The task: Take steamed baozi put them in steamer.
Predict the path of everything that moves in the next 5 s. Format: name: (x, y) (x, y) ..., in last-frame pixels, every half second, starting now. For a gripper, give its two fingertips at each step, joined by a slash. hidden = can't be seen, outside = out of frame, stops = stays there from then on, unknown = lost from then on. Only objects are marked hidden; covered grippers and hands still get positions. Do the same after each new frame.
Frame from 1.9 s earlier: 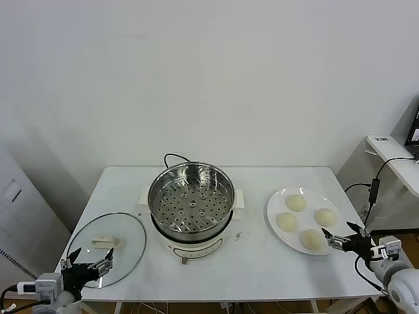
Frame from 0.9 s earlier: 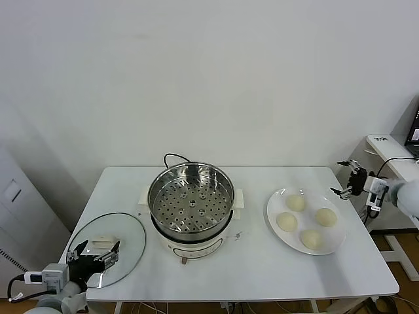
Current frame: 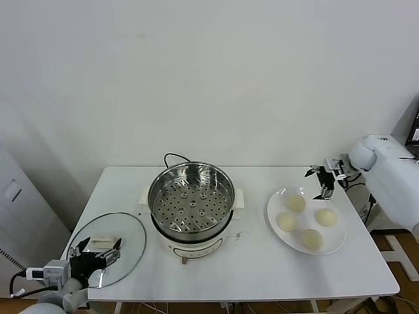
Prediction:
white steamed baozi: (296, 203) (296, 203) (296, 203) (295, 195) (280, 165) (230, 149) (212, 166) (194, 183) (192, 186) stops
robot's right gripper: (305, 181)/(312, 202) (299, 189)/(306, 209) (295, 194)/(298, 208) (295, 188)/(298, 198) (268, 149)/(273, 160) (214, 148)/(224, 157) (193, 170)/(205, 175) (189, 181)/(200, 185) (187, 184)/(201, 188) (184, 174)/(207, 182) (226, 165)/(248, 178)

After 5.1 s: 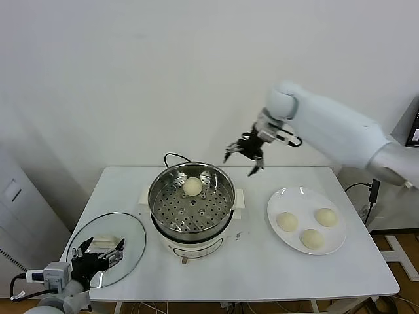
white steamed baozi: (287, 222) (287, 222) (287, 222) (287, 222) (287, 222) (274, 206) (257, 186) (241, 166) (194, 175) (179, 192) (173, 198)
robot's right gripper: (237, 165)/(259, 180) (273, 180)/(288, 200) (281, 199)/(293, 220) (285, 208)/(295, 228) (286, 215)/(293, 229) (287, 213)/(292, 223) (274, 180)/(278, 191) (233, 162)/(236, 174) (194, 175)/(195, 187) (181, 188)/(180, 200) (176, 194)/(174, 206)

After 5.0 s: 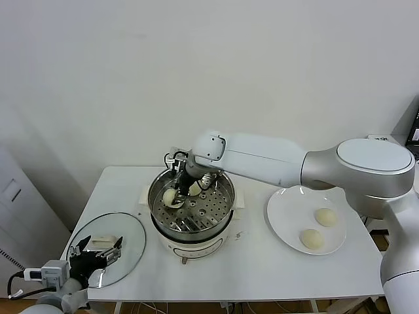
white steamed baozi: (312, 239) (312, 239) (312, 239) (312, 239) (312, 239) (312, 239) (312, 239) (312, 239) (312, 235) (284, 183) (229, 160)
robot's right gripper: (176, 194)/(174, 206) (175, 188)/(172, 208) (214, 165)/(215, 187) (274, 170)/(281, 192) (295, 191)/(306, 212) (302, 211)/(316, 231) (306, 224)/(320, 244) (307, 232)/(318, 248) (308, 228)/(315, 239) (276, 173)/(283, 183) (211, 157)/(223, 165)

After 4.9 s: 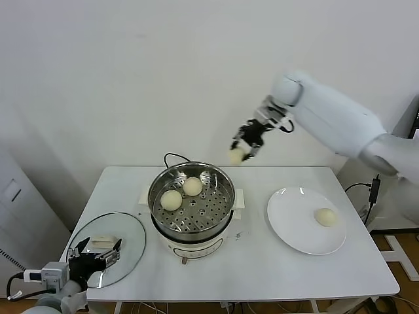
white steamed baozi: (237, 156) (195, 178) (187, 207) (190, 218) (190, 223) stops
robot's right gripper: (223, 155)/(233, 163) (186, 184)/(200, 188) (181, 211)/(196, 212) (184, 224)/(199, 223) (179, 222)/(205, 221) (197, 184)/(223, 192) (262, 165)/(283, 181) (304, 182)/(321, 199) (316, 194)/(332, 213) (322, 201)/(336, 221) (323, 209)/(333, 224)

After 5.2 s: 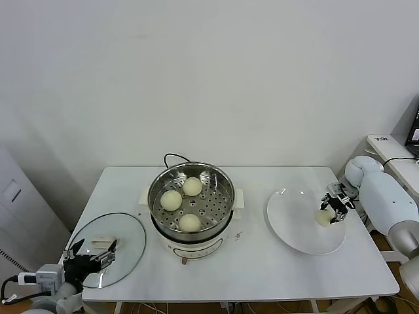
white steamed baozi: (325, 217) (324, 207) (296, 178) (257, 168) (228, 180) (220, 192) (217, 197) (215, 200) stops
robot's left gripper: (83, 244)/(114, 244) (84, 244)/(114, 244) (85, 242)/(115, 243) (85, 245)/(115, 245) (86, 244)/(116, 244) (86, 244)/(116, 244) (86, 243)/(116, 243) (85, 243)/(116, 243) (86, 242)/(116, 242) (83, 235)/(114, 234) (76, 222)/(107, 223)
robot's right gripper: (324, 211)/(331, 223) (323, 200)/(329, 211) (296, 167)/(302, 178) (255, 160)/(259, 172) (228, 177)/(230, 189) (223, 188)/(222, 200) (219, 193)/(218, 206) (217, 185)/(214, 207) (220, 160)/(214, 181) (254, 129)/(239, 145) (292, 140)/(271, 149)

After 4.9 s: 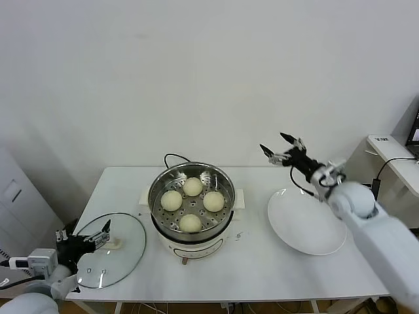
glass lid with cream handle: (106, 250) (106, 250) (106, 250) (106, 250) (106, 250) (106, 250) (106, 250) (105, 247) (94, 235) (88, 213) (94, 195)
robot's left gripper: (76, 224)/(108, 224) (71, 215)/(102, 225) (81, 223)/(99, 241) (92, 232)/(99, 249) (97, 234)/(100, 250) (98, 228)/(100, 244) (101, 225)/(104, 239) (103, 228)/(105, 233) (93, 218)/(93, 219) (83, 195)/(84, 196) (88, 175)/(89, 176)
robot's right gripper: (286, 135)/(266, 144) (324, 178)/(301, 182) (334, 201)/(309, 203) (335, 207)/(310, 209) (335, 210)/(310, 211) (337, 214)/(312, 215) (339, 215)/(314, 216) (341, 215)/(316, 215) (341, 214)/(315, 214) (342, 213)/(316, 213) (338, 209)/(313, 210)

